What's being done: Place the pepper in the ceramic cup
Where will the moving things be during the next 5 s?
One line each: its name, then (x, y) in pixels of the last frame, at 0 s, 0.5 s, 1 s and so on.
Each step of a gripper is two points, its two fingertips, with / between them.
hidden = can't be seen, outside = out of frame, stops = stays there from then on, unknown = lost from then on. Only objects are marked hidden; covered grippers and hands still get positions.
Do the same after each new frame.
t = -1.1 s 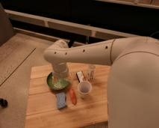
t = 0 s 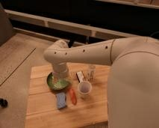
red pepper: (73, 96) (73, 96) (73, 96) (73, 96) (73, 96) (73, 96) (73, 96) (73, 96) (73, 96) (71, 96) (69, 93)
white paper cup: (84, 89) (84, 89) (84, 89) (84, 89) (84, 89) (84, 89) (85, 89) (88, 88) stops
robot's right gripper: (55, 84)/(71, 82) (55, 84)/(71, 82) (55, 84)/(71, 82) (53, 81)/(68, 78) (57, 85)/(72, 84) (57, 87)/(72, 85) (64, 98)/(77, 94) (67, 99)/(81, 95) (65, 99)/(77, 96) (69, 98)/(72, 97) (69, 93)/(70, 93)

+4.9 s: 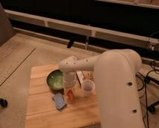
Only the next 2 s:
red pepper: (70, 94) (63, 86) (60, 78) (61, 78) (62, 77)
robot's right gripper: (69, 94)/(70, 94) (62, 86)/(63, 86) (61, 78)/(62, 78) (59, 78)/(65, 77) (55, 80)/(69, 75)

